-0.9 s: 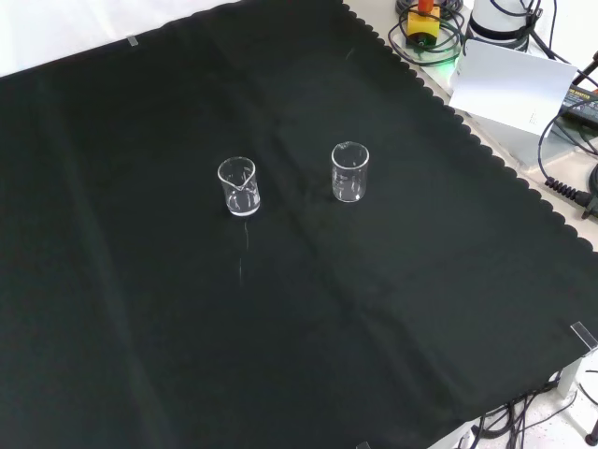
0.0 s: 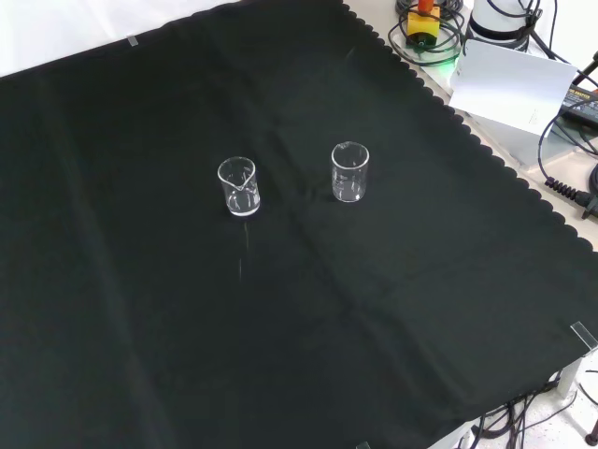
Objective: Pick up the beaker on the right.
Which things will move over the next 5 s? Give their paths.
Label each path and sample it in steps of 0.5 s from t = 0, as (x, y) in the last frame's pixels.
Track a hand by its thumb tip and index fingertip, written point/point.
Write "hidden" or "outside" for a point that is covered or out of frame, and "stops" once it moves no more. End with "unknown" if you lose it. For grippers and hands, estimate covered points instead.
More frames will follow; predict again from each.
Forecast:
white five-fingered robot hand: outside outside outside (282, 61)/(217, 52) (270, 68)/(202, 58) (271, 97)/(203, 92) (272, 126)/(204, 125) (273, 155)/(206, 159) (268, 165)/(202, 170) (268, 172)/(203, 179) (268, 177)/(202, 185)

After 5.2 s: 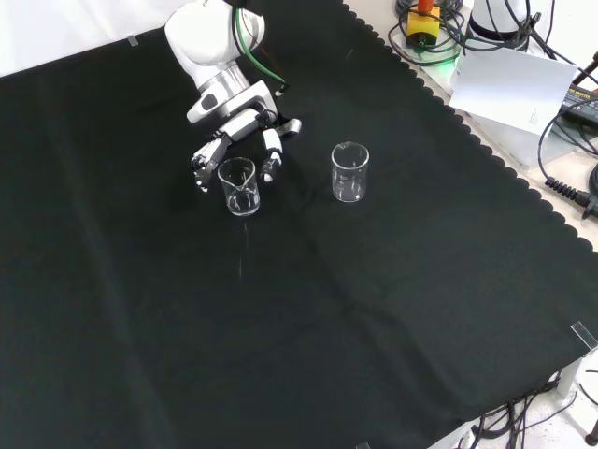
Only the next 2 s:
white five-fingered robot hand: (267, 179)/(202, 187) (264, 182)/(200, 192) (265, 187)/(206, 196) (263, 188)/(216, 196) (268, 181)/(222, 185)

